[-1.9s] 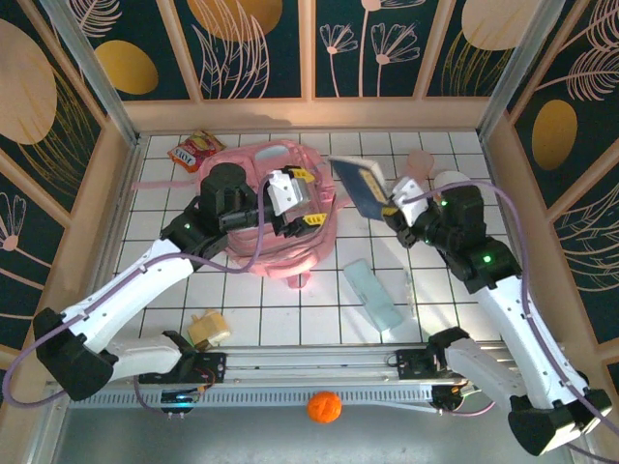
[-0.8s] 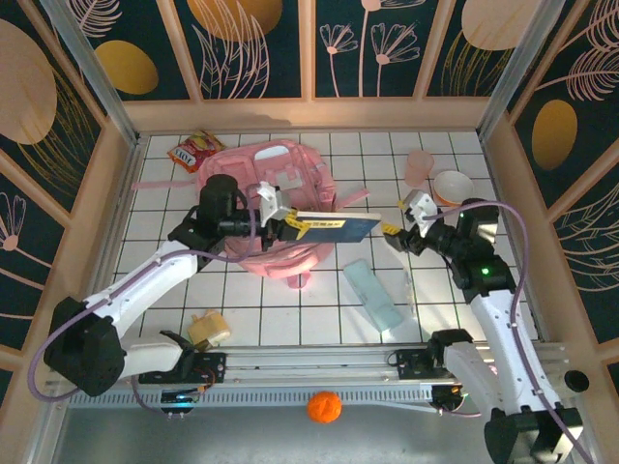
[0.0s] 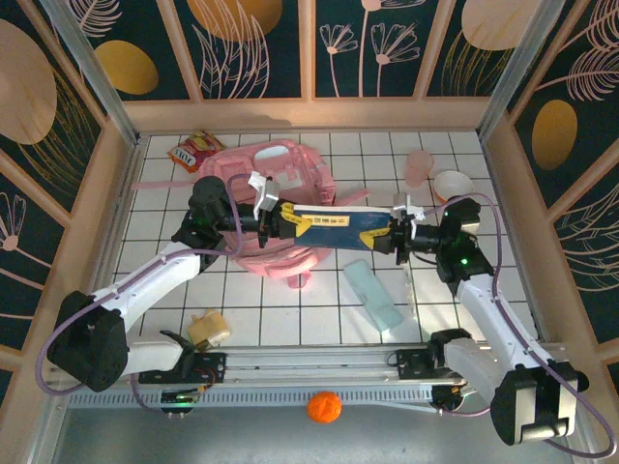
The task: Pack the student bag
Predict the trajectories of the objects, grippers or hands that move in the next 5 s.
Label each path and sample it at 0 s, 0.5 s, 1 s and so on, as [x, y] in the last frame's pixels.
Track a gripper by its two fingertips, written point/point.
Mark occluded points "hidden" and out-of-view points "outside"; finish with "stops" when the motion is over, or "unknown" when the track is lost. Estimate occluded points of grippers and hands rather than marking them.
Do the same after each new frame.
dark blue book: [340, 227] [357, 222] [374, 217] [391, 213] [376, 221] [336, 226] hidden hidden hidden hidden hidden
pink backpack: [271, 208] [270, 206] [269, 204] [271, 205] [280, 211] [285, 212] [286, 212] [288, 212] [286, 212] [282, 211] [277, 209]
robot's left gripper: [311, 218]/[310, 221] [280, 202]/[292, 224] [275, 217]/[286, 238] [280, 218]/[280, 219] [285, 183]/[285, 183] [287, 174]/[288, 174] [289, 173]/[289, 173] [291, 173]/[292, 173] [290, 171]/[291, 171] [285, 178]/[286, 178] [296, 226]/[296, 226]
robot's right gripper: [361, 234]/[361, 232] [400, 217]/[402, 216] [401, 226]/[402, 225] [401, 228]/[402, 227] [397, 229]/[398, 231] [346, 239]/[347, 241] [309, 216]/[310, 218] [287, 201]/[288, 203] [303, 208]/[308, 225] [333, 215]/[340, 231] [357, 212]/[370, 225]

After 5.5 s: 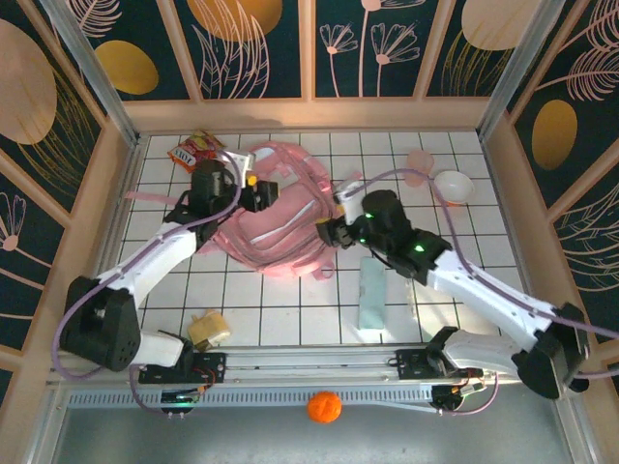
pink backpack: [274, 209] [271, 198] [268, 187] [267, 178] [271, 178] [271, 178] [271, 179] [270, 181] [269, 183] [272, 189] [277, 199]
robot's left gripper: [256, 180]/[276, 185] [216, 208]/[233, 203] [217, 210]/[233, 204] [210, 202]/[226, 200] [226, 230]/[238, 229] [234, 222]/[245, 221] [247, 220]/[247, 220] [260, 218]/[260, 218] [287, 220]/[288, 220] [284, 217]/[297, 244] [265, 203]/[279, 240]
robot's right gripper: [319, 222]/[338, 209] [293, 271]/[297, 247] [299, 252]/[299, 252] [309, 189]/[309, 188] [312, 193]/[312, 192] [309, 195]/[309, 194] [308, 189]/[309, 188] [303, 195]/[303, 194] [300, 203]/[301, 202] [310, 218]/[311, 217] [319, 234]/[319, 233]

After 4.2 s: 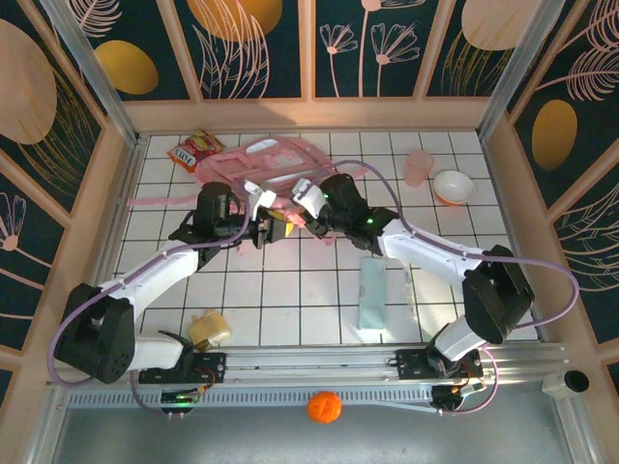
pink backpack: [269, 184] [274, 193] [279, 203] [282, 203] [287, 203] [293, 202] [295, 201] [294, 200] [292, 200] stops
robot's left gripper: [290, 222]/[293, 225] [274, 206]/[289, 240] [267, 210]/[277, 247] [281, 230]/[281, 231] [282, 227]/[283, 228] stops
robot's right gripper: [303, 210]/[303, 209] [316, 227]/[316, 227] [319, 235]/[319, 234] [325, 229]/[325, 226] [332, 211]/[346, 200] [301, 237]/[315, 241] [308, 229]/[320, 233] [305, 222]/[320, 226] [303, 226]/[312, 225] stops

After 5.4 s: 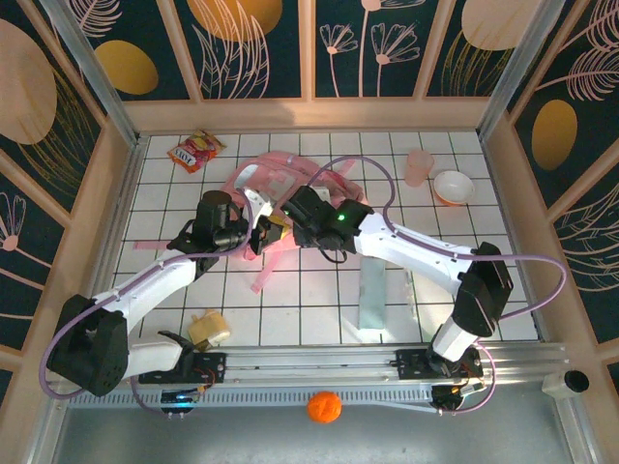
pink backpack: [289, 201] [291, 200] [291, 200] [284, 205] [272, 212] [270, 215] [271, 215] [274, 213] stops
robot's left gripper: [285, 224]/[285, 224] [286, 222]/[286, 222] [286, 222]/[286, 222] [286, 229]/[286, 229] [278, 236]/[283, 241] [240, 230]/[250, 228] [231, 253]/[239, 244] [231, 233]/[240, 223] [232, 230]/[240, 216] [235, 268]/[241, 250] [246, 264]/[246, 264]
robot's right gripper: [304, 232]/[315, 231] [309, 225]/[318, 225] [310, 223]/[314, 222] [327, 230]/[327, 230] [327, 248]/[327, 248] [323, 267]/[323, 267] [307, 280]/[307, 280] [286, 281]/[286, 281] [268, 274]/[268, 274] stops

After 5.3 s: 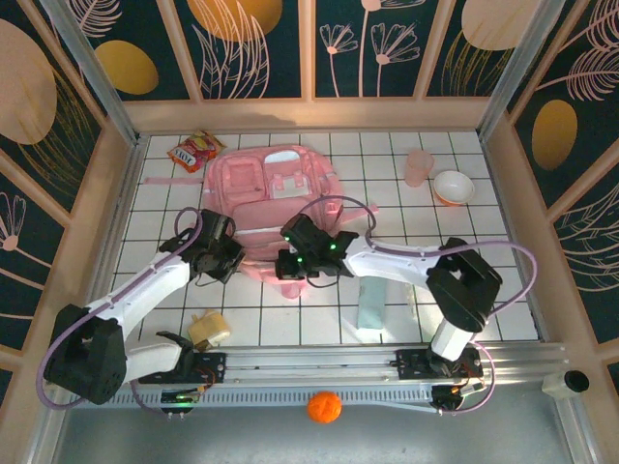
robot's left gripper: [239, 260]/[239, 260] [223, 249]/[223, 249] [215, 243]/[227, 228] [235, 266]/[246, 252] [240, 260]/[240, 260] [231, 256]/[231, 255] [233, 246]/[234, 246] [235, 254]/[241, 250] [227, 239]/[246, 225] [225, 253]/[239, 241] [249, 268]/[263, 257]
robot's right gripper: [279, 272]/[280, 272] [281, 272]/[281, 272] [258, 274]/[259, 274] [255, 270]/[255, 270] [268, 270]/[268, 270] [324, 236]/[324, 236] [345, 220]/[345, 220] [339, 213]/[349, 214] [327, 211]/[340, 214] [304, 255]/[314, 261] [308, 259]/[318, 266]

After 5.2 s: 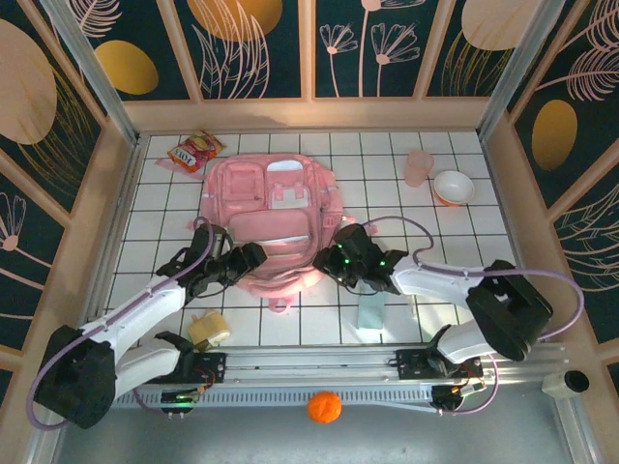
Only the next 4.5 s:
pink backpack: [272, 223] [273, 223] [273, 223] [275, 228] [278, 232] stops
robot's left gripper: [249, 268]/[264, 256] [250, 195]/[269, 207] [284, 225]/[288, 252] [288, 227]/[291, 257] [291, 241]/[291, 242] [283, 238]/[283, 239] [280, 237]/[280, 238] [281, 239]/[281, 239] [281, 239]/[281, 240] [278, 234]/[278, 235]
robot's right gripper: [316, 263]/[326, 270] [337, 224]/[351, 228] [353, 223]/[368, 226] [354, 225]/[369, 228] [352, 224]/[367, 226] [341, 225]/[355, 214] [334, 222]/[339, 208] [330, 227]/[330, 216] [327, 226]/[327, 222] [327, 218]/[327, 218]

